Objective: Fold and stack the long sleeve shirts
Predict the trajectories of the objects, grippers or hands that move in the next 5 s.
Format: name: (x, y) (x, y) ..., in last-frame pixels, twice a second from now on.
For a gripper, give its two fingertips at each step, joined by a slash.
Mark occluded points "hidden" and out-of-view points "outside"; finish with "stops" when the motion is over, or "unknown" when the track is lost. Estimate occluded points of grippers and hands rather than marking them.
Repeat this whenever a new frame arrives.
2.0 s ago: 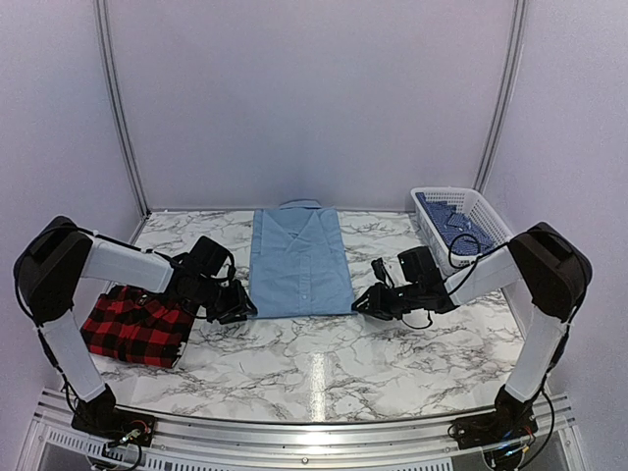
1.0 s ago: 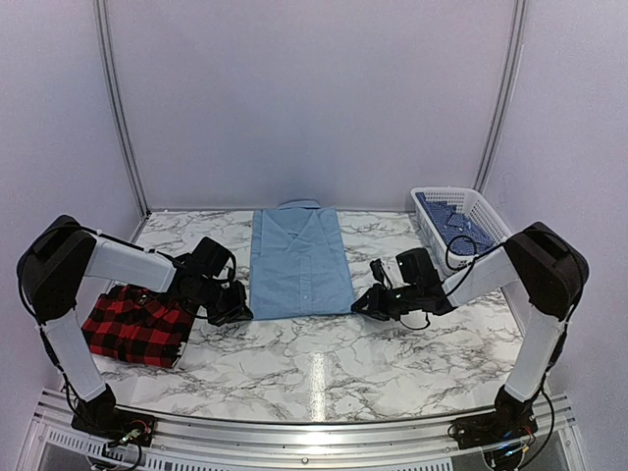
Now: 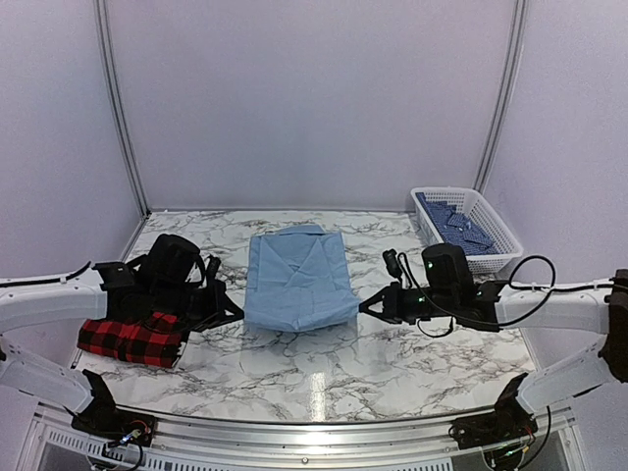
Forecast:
light blue button-up shirt: (299, 280) (298, 260) (302, 270) (318, 301) (323, 306) (322, 298) (322, 294) (314, 292) (301, 290) stops
robot's left gripper: (242, 315)/(242, 315) (253, 232)/(253, 232) (261, 243)/(261, 243) (263, 291)/(263, 291) (261, 274)/(261, 274) (272, 255)/(272, 255) (264, 257)/(264, 257) (250, 262)/(250, 262) (225, 265)/(241, 258) (255, 264)/(263, 261) (250, 268)/(254, 266)
robot's right gripper: (360, 307)/(360, 307) (335, 220)/(335, 220) (335, 240)/(335, 240) (357, 275)/(357, 275) (365, 263)/(365, 263) (371, 263)/(371, 263) (366, 252)/(366, 252) (365, 247)/(368, 249) (355, 244)/(362, 246) (321, 247)/(324, 249) (313, 245)/(315, 247)

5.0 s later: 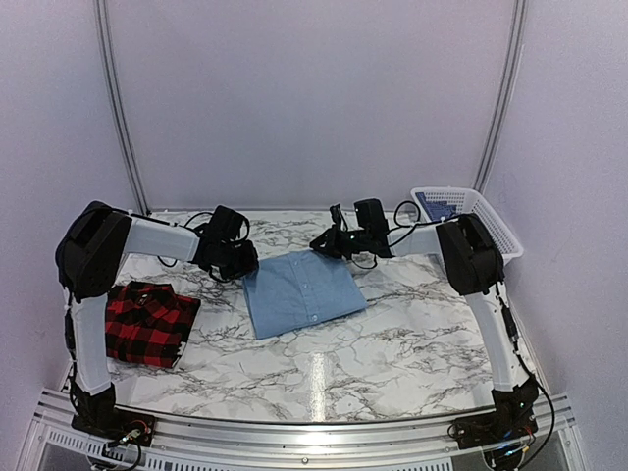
light blue button-up shirt: (301, 290) (301, 290) (301, 290) (301, 290) (301, 290) (301, 290) (297, 290) (283, 288) (270, 286) (261, 269) (255, 262)
robot's left gripper: (252, 267)/(256, 266) (244, 267)/(249, 265) (236, 260)/(244, 255) (249, 298)/(256, 292) (253, 315)/(259, 310) (234, 304)/(245, 297) (241, 309)/(255, 302) (251, 305)/(258, 302) (229, 292)/(229, 292) (217, 250)/(217, 250) (214, 241)/(214, 241)
robot's right gripper: (313, 245)/(315, 247) (318, 242)/(323, 244) (302, 255)/(308, 256) (296, 288)/(302, 288) (303, 291)/(310, 291) (317, 278)/(327, 276) (348, 302)/(359, 300) (352, 307)/(363, 306) (346, 303)/(356, 301) (341, 295)/(350, 294) (311, 273)/(313, 273)

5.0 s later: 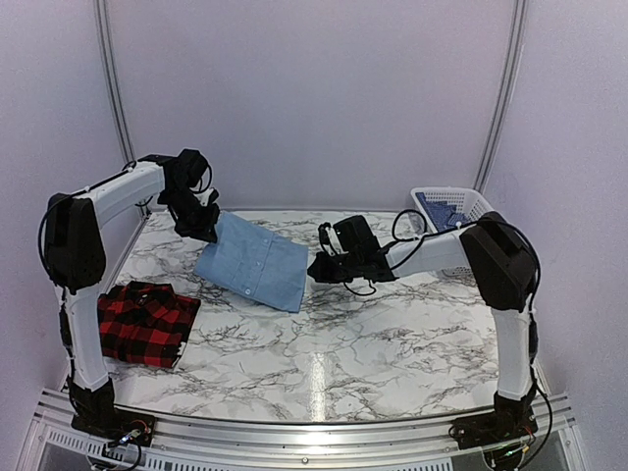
light blue button-up shirt: (255, 262) (248, 259) (268, 257) (314, 283) (333, 301) (333, 300) (332, 299) (332, 299) (344, 302) (357, 305) (358, 305)
robot's left gripper: (214, 240)/(214, 240) (219, 235)/(219, 235) (256, 205)/(256, 205) (361, 299)/(384, 293) (295, 235)/(318, 228) (270, 279)/(289, 275) (282, 289)/(297, 286) (289, 292)/(293, 291) (288, 300)/(300, 297) (256, 291)/(276, 286) (189, 291)/(208, 282)
robot's right gripper: (309, 272)/(311, 272) (293, 272)/(295, 272) (267, 291)/(273, 293) (384, 260)/(399, 265) (381, 293)/(399, 296) (378, 300)/(395, 303) (375, 301)/(391, 303) (375, 299)/(382, 300) (387, 297)/(387, 297) (402, 298)/(416, 299) (356, 297)/(363, 296)

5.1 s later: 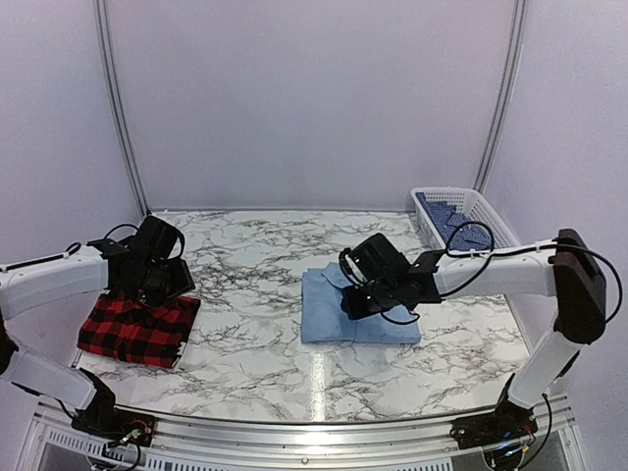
red and black plaid shirt: (140, 325) (140, 325) (143, 323) (184, 310) (218, 300) (229, 298) stops
robot's left gripper: (173, 292)/(192, 283) (157, 316)/(175, 307) (167, 323)/(184, 314) (212, 302)/(229, 296) (251, 300)/(268, 294) (256, 294)/(276, 289) (287, 284)/(310, 279) (295, 306)/(315, 303) (302, 306)/(318, 303) (315, 305)/(319, 305) (321, 297)/(321, 297)
robot's right gripper: (342, 307)/(349, 305) (321, 332)/(329, 329) (318, 317)/(330, 313) (347, 303)/(360, 301) (386, 299)/(399, 299) (400, 295)/(413, 296) (410, 289)/(422, 292) (406, 303)/(418, 306) (402, 302)/(414, 304) (400, 304)/(403, 304) (405, 295)/(405, 295)

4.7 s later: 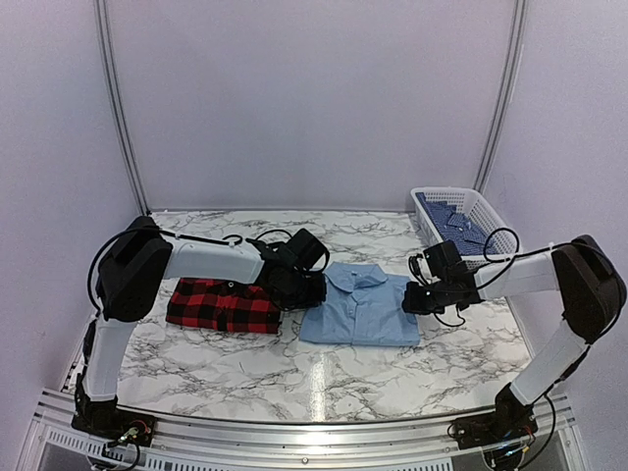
light blue button-up shirt: (360, 306) (362, 293) (303, 283) (249, 276) (228, 280) (227, 287) (229, 288) (230, 288) (230, 288) (230, 288) (198, 293)
red and black plaid shirt: (229, 298) (229, 298) (229, 298) (229, 298) (229, 298) (229, 298) (229, 298) (229, 298) (229, 298) (229, 298) (197, 303)
robot's left gripper: (319, 302)/(319, 302) (322, 283)/(322, 283) (273, 257)/(273, 257) (206, 263)/(206, 263) (190, 267)/(190, 267) (178, 281)/(191, 276) (168, 267)/(200, 257) (233, 255)/(270, 248) (294, 269)/(330, 266) (292, 283)/(326, 280) (257, 288)/(292, 283)
robot's right gripper: (403, 304)/(403, 304) (402, 283)/(402, 283) (363, 261)/(363, 261) (287, 265)/(287, 265) (271, 275)/(271, 275) (268, 281)/(278, 283) (292, 293)/(310, 295) (316, 256)/(347, 260) (366, 257)/(398, 264) (371, 262)/(403, 269) (369, 264)/(401, 270)

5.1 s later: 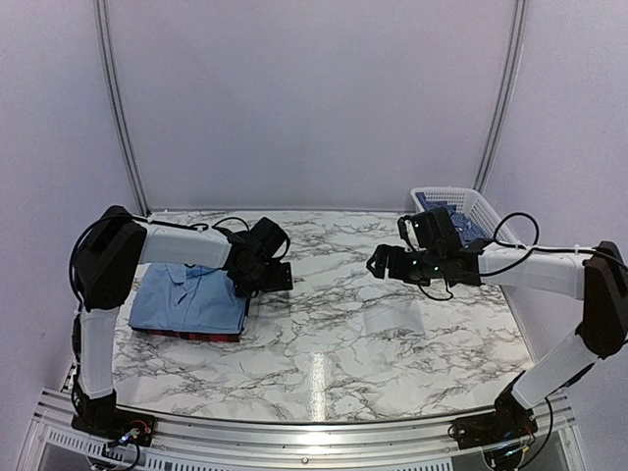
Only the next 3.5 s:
light blue button-up shirt: (192, 293) (158, 302) (145, 305) stops
red and black plaid shirt: (192, 304) (159, 313) (147, 316) stops
robot's left gripper: (252, 290)/(287, 284) (216, 298)/(250, 292) (200, 300)/(234, 293) (201, 288)/(235, 283) (219, 260)/(254, 256) (212, 226)/(247, 220) (210, 218)/(245, 211) (210, 216)/(245, 210)
robot's right gripper: (369, 264)/(401, 271) (367, 265)/(399, 272) (367, 269)/(399, 276) (370, 271)/(402, 277) (384, 245)/(418, 250) (411, 216)/(447, 225) (416, 210)/(453, 219) (413, 209)/(449, 217)

